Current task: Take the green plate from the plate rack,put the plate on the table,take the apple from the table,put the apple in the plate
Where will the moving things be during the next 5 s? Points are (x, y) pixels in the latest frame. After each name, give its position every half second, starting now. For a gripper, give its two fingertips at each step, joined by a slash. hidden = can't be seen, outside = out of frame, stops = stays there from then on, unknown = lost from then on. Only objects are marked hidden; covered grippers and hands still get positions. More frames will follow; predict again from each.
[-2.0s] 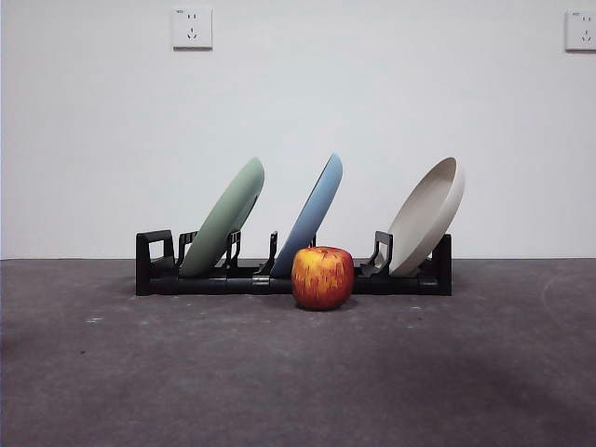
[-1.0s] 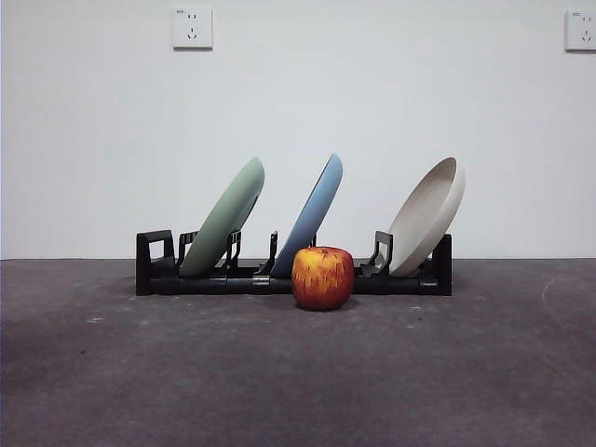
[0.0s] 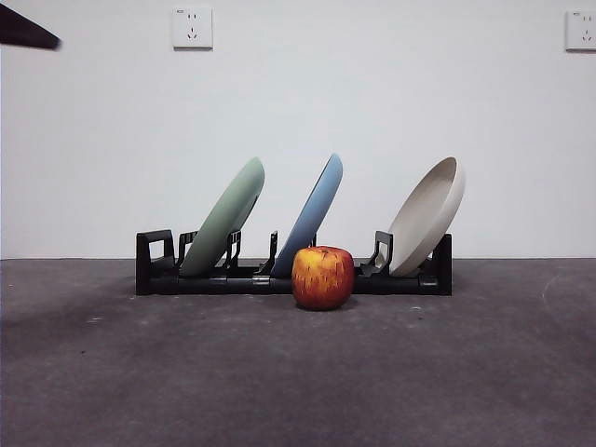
green plate: (223, 218) (223, 218) (223, 218) (223, 218) (225, 205) (208, 83) (181, 36) (220, 239) (239, 326) (241, 340) (241, 341)
left gripper: (61, 44)/(110, 0) (187, 109)/(241, 79) (225, 168)/(276, 155) (232, 191)/(272, 184) (247, 169)/(256, 170) (228, 32)/(237, 34) outside (256, 263)/(269, 278) (258, 333)/(270, 358) (229, 365)/(314, 341) outside

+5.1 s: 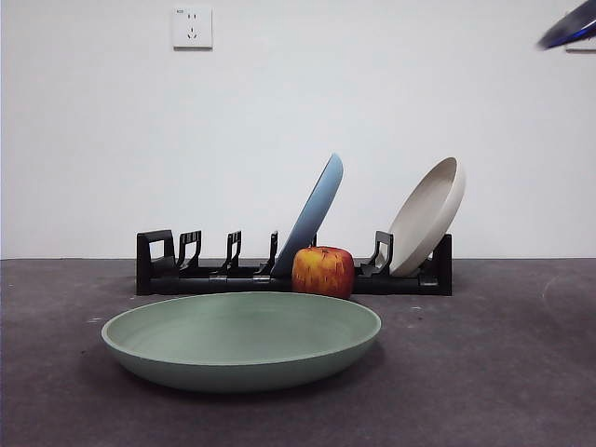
red-yellow apple: (322, 277) (322, 277) (322, 277) (325, 277) (314, 267) (262, 225) (258, 301) (257, 306) (264, 307) stops
right gripper: (494, 0)/(538, 46) (343, 162)/(410, 185) (282, 239)/(356, 248) (291, 261)/(355, 265) (282, 259)/(344, 259) (220, 216)/(300, 212) (213, 297)/(298, 280) (212, 296)/(303, 281) (241, 179)/(342, 190) (372, 0)/(441, 55) outside

